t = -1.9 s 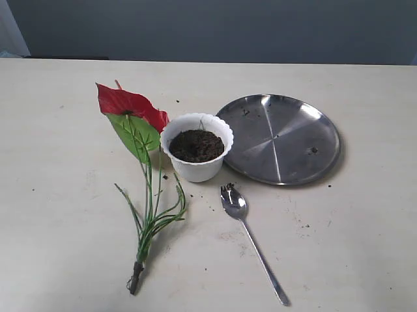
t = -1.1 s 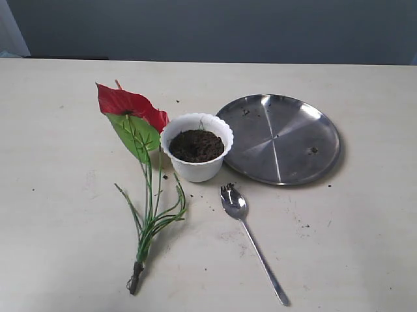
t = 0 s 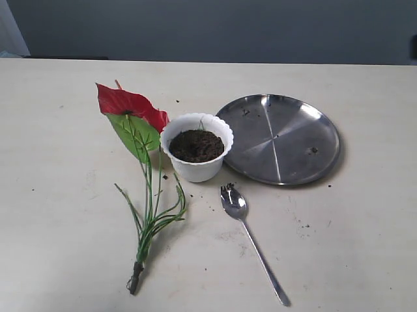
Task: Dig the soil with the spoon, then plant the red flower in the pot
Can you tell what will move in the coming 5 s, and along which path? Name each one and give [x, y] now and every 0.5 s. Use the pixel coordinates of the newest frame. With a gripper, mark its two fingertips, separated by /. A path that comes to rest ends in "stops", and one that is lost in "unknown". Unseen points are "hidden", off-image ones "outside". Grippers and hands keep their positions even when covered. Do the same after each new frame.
robot's right gripper: outside [264, 179]/[264, 179] [226, 229]/[245, 216] [229, 224]/[250, 209] [236, 236]/[253, 223] [236, 236]/[253, 223] [237, 236]/[254, 224] [236, 237]/[253, 225] [235, 238]/[252, 226] [231, 180]/[252, 169] [238, 225]/[256, 213]

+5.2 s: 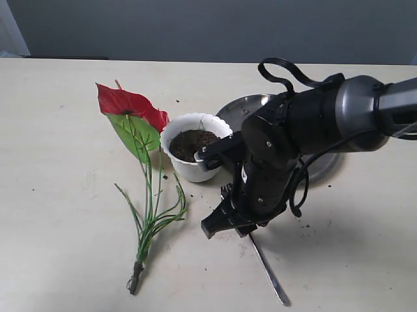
metal spoon: [251, 239] [251, 239] [251, 239] [251, 239] [251, 239] [251, 239] [249, 240] [250, 242] [262, 242] [275, 239] hidden
robot's right gripper: [238, 231]/[256, 220] [234, 236]/[252, 225] [234, 236]/[252, 225] [232, 234]/[250, 223] [231, 215]/[250, 204] [234, 236]/[252, 225] [239, 238]/[247, 233] [245, 239]/[247, 237] [255, 240]/[257, 239] [286, 226]/[288, 225] [334, 148]/[335, 145]

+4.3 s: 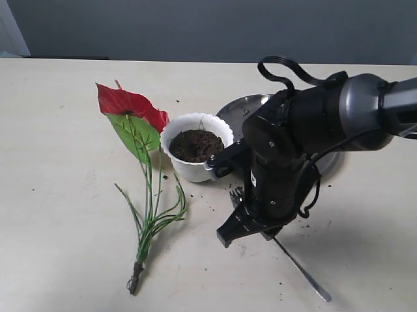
metal spoon: [275, 239] hidden hidden hidden [224, 90] [212, 105] [216, 105] [222, 100] [223, 93] stops
robot's right gripper: [265, 235]/[267, 234] [332, 190]/[334, 187] [309, 83]/[310, 80] [259, 61]/[257, 59] [221, 100]/[220, 99] [206, 118]/[204, 116] [230, 98]/[229, 97] [216, 121]/[214, 120] [220, 97]/[219, 96] [216, 120]/[215, 119] [223, 94]/[222, 92]

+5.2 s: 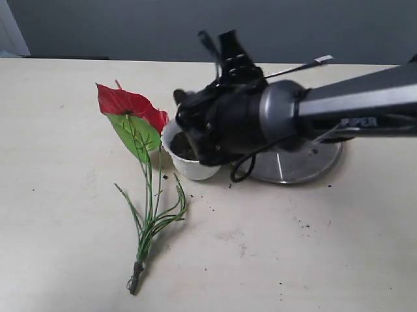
metal spoon: [256, 80] [279, 95] [293, 110] [285, 123] [281, 131] stops
robot's right gripper: [257, 81]/[257, 79] [282, 103]/[284, 102] [285, 102]/[287, 101] [281, 120]/[282, 119] [281, 123]/[291, 118] [222, 97]/[234, 93] [134, 170]/[169, 163] [119, 204]/[151, 202] [113, 219]/[143, 219] [125, 208]/[154, 209] [134, 209]/[163, 210]

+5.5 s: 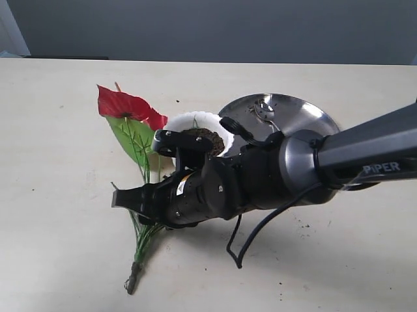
red flower with green stems: [142, 175] [141, 176] [137, 182] [123, 190] [107, 193] [105, 193] [108, 193] [97, 144] [81, 38] [148, 15] [188, 12]
robot's right gripper: [138, 213]/[166, 214] [134, 220]/[162, 221] [132, 232]/[161, 231] [121, 246]/[139, 245] [117, 240]/[117, 240] [113, 228]/[115, 228] [86, 229]/[123, 221] [101, 226]/[106, 225] [73, 73]/[78, 70] [165, 21]/[169, 19] [190, 33]/[194, 31]

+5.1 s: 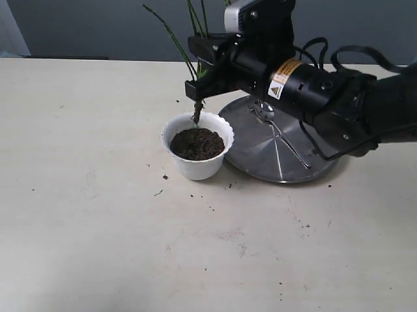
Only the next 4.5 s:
red flower with green stems: [194, 12] [190, 28] [189, 40] [188, 49] [180, 65] [176, 71] [173, 75] [173, 74] [173, 76] [173, 87]
robot's right gripper: [191, 41]/[194, 39] [191, 64]/[194, 63] [192, 74]/[195, 72] [194, 78]/[197, 76] [186, 103]/[189, 101] [180, 115]/[182, 113] [180, 120]/[183, 118] [181, 122]/[184, 121] [181, 123]/[184, 122] [180, 128]/[192, 123]

